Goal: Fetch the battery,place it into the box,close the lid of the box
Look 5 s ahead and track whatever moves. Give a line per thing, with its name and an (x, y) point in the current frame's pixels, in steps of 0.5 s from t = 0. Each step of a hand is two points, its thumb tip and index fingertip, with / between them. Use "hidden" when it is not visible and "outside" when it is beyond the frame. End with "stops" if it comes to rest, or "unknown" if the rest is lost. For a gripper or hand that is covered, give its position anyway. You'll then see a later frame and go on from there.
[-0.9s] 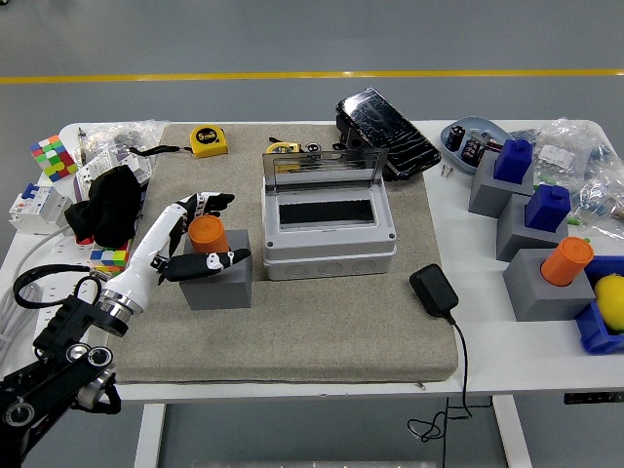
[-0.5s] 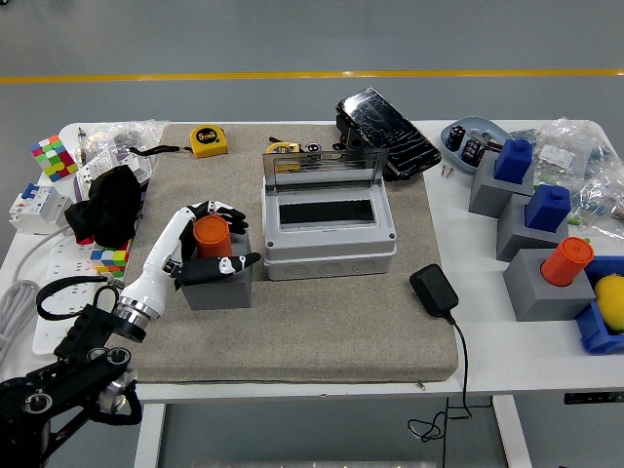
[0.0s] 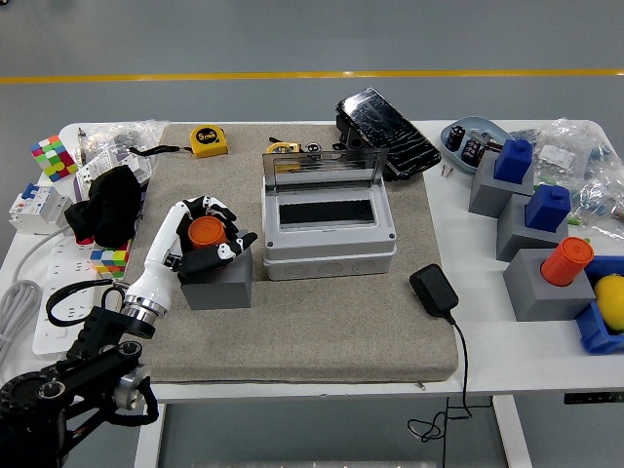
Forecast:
orange cylindrical battery: (210, 243) (210, 240) (257, 182) (317, 203) (347, 212) (325, 222) (320, 222) (320, 222) (321, 226) stops
tinted transparent box lid: (325, 170) (325, 170) (325, 170) (325, 170) (325, 170) (325, 171) (325, 170) (325, 170) (326, 199) (327, 211) (327, 211)
left robot hand: (256, 236)/(236, 218) (256, 224)/(230, 224) (316, 195)/(286, 181) (357, 234)/(349, 200) (377, 249)/(378, 215) (374, 247)/(404, 186) (401, 209)/(419, 133) (349, 207)/(344, 145) (348, 249)/(342, 187) (328, 199)/(313, 135) (178, 105)/(155, 65)

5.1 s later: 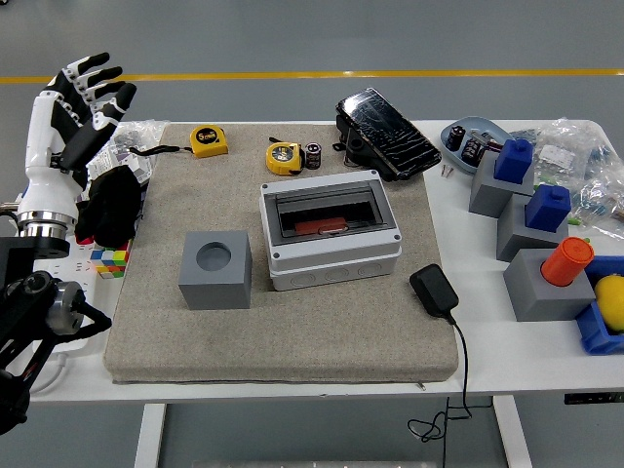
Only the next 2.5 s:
left robot hand: (133, 88)/(108, 57) (70, 84)/(52, 68) (73, 86)/(54, 68) (76, 88)/(56, 70) (86, 96)/(65, 77) (90, 102)/(68, 84)

